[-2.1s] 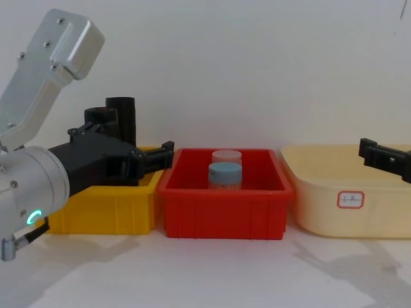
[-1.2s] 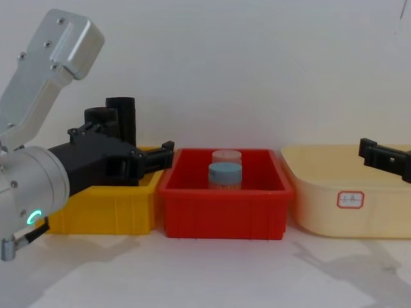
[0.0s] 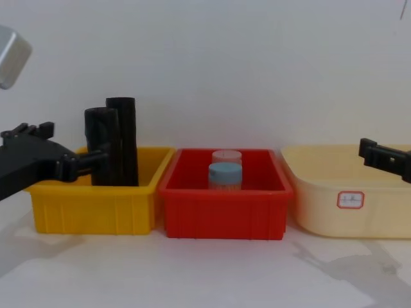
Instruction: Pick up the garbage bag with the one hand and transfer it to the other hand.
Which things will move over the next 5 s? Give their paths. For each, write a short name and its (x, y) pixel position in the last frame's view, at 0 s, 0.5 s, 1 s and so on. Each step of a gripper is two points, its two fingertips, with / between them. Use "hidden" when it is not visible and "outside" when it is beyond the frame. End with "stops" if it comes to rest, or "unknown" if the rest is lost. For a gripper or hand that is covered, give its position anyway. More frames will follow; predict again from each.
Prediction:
black garbage bag roll: (105, 161) (105, 161) (105, 161) (105, 161) (105, 161) (106, 161) (107, 161) (107, 146) (124, 98) (176, 46) (232, 41)
robot's left gripper: (54, 125)/(108, 147) (43, 133)/(94, 151) (53, 135)/(101, 149) (64, 127)/(109, 139) (81, 127)/(124, 138) (85, 127)/(127, 135) (99, 128)/(125, 132) (104, 119)/(123, 123) (113, 67)/(134, 72) outside outside

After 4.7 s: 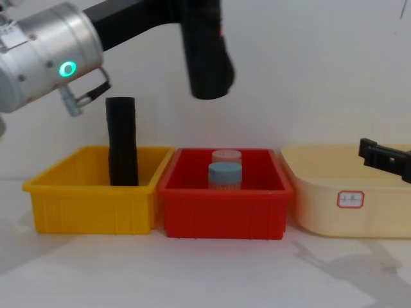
black garbage bag roll: (204, 30) (250, 48) (283, 61) (298, 67) (303, 68) (304, 69) (305, 69) (305, 69) (304, 68) (308, 66) (329, 60)
robot's left gripper: outside outside (277, 14)/(300, 12) (291, 19)/(314, 17) (295, 21)/(318, 19) (296, 21)/(319, 19) (297, 22)/(320, 19) (297, 22)/(320, 19) (297, 22)/(320, 19) (297, 22)/(320, 19) (289, 22)/(329, 18)
robot's right gripper: (361, 147)/outside (361, 147)/outside (361, 147)/outside (356, 147)/outside (332, 159)/(387, 138) (309, 162)/(360, 132) (299, 148)/(348, 117) (280, 133)/(329, 104) (286, 121)/(331, 100) (295, 118)/(321, 107) (298, 114)/(324, 104)

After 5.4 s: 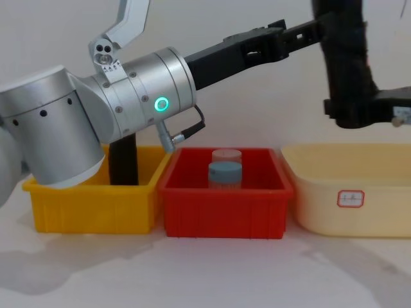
black garbage bag roll: (346, 55) (391, 53) hidden hidden hidden hidden hidden hidden hidden hidden hidden
robot's left gripper: (285, 23)/(333, 18) (285, 23)/(333, 18) (285, 23)/(333, 18) (285, 23)/(333, 18) (256, 10)/(304, 6) outside outside outside outside stops
robot's right gripper: (327, 106)/(352, 99) (380, 106)/(405, 101) outside outside (379, 53)/outside (337, 65)/(381, 55) (282, 92)/(322, 82) (244, 124)/(282, 113) (224, 153)/(262, 142) (206, 159)/(244, 149) (204, 156)/(241, 147)

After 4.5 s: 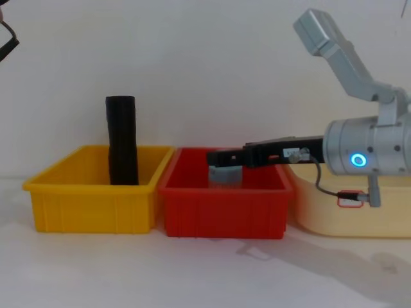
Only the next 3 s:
toothpick jar with blue lid: (225, 187) (225, 187) (225, 187) (225, 187) (224, 178) (241, 138) (288, 113)
robot's right gripper: (206, 159)/(244, 149) (204, 156)/(241, 147) (206, 170)/(242, 157) (204, 176)/(239, 162) (208, 170)/(231, 161) (220, 119)/(245, 113) (282, 74)/(308, 70)

